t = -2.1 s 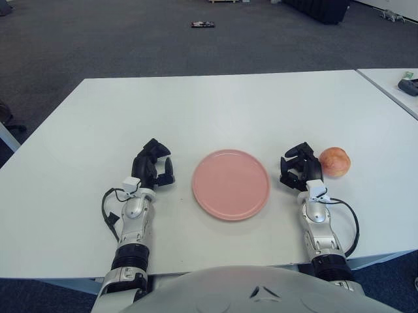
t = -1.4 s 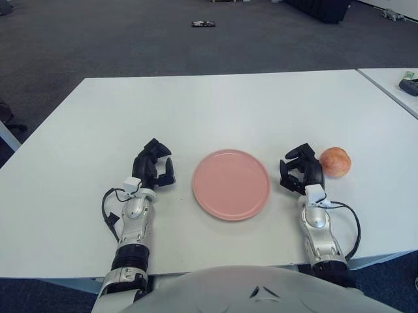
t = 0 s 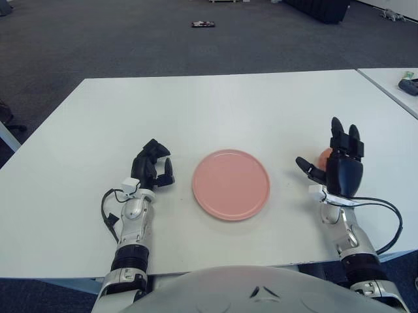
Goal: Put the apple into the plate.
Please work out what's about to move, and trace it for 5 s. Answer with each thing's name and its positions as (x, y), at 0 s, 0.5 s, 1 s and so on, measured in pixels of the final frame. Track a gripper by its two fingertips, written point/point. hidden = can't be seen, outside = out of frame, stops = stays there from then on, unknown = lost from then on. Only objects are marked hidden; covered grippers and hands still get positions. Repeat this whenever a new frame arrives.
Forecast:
red apple: (334, 162) (334, 162) (334, 162) (334, 161) (332, 159) (328, 154) (323, 151) (320, 145) stops
right gripper: (297, 158)/(335, 118) (312, 153)/(366, 112) (317, 163)/(368, 124) (313, 166)/(356, 129) (305, 167)/(337, 130) (302, 163)/(324, 129) (300, 156)/(317, 128) (299, 150)/(312, 129) (302, 147)/(316, 129) (304, 145)/(318, 128) (304, 144)/(318, 128)

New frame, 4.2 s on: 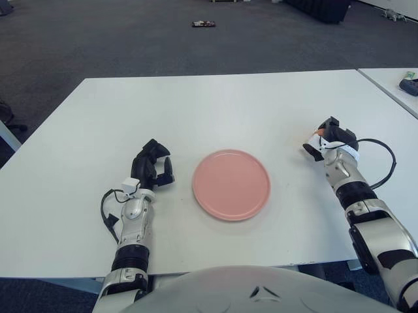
red apple: (321, 142) (321, 142) (320, 143) (319, 143) (301, 129) (283, 122) (257, 135) (244, 156) (247, 167) (247, 172) (244, 177)
right gripper: (304, 145)/(318, 128) (304, 144)/(318, 128) (305, 143)/(318, 128) (305, 142)/(318, 128) (297, 126)/(304, 114) (280, 123)/(285, 104) (255, 146)/(251, 118) (243, 175)/(228, 143) (248, 188)/(228, 159) (250, 192)/(227, 159) (247, 191)/(224, 148)

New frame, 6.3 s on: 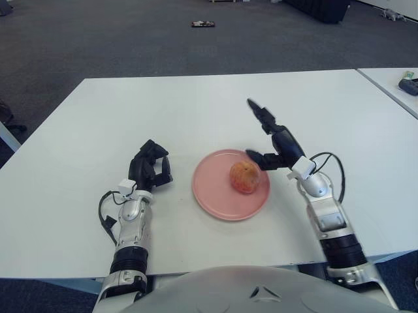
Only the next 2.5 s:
right gripper: (246, 151)/(248, 100) (280, 126)/(279, 108) (281, 133)/(285, 127) (274, 146)/(278, 142) (272, 154)/(276, 150) (273, 156)/(276, 153)

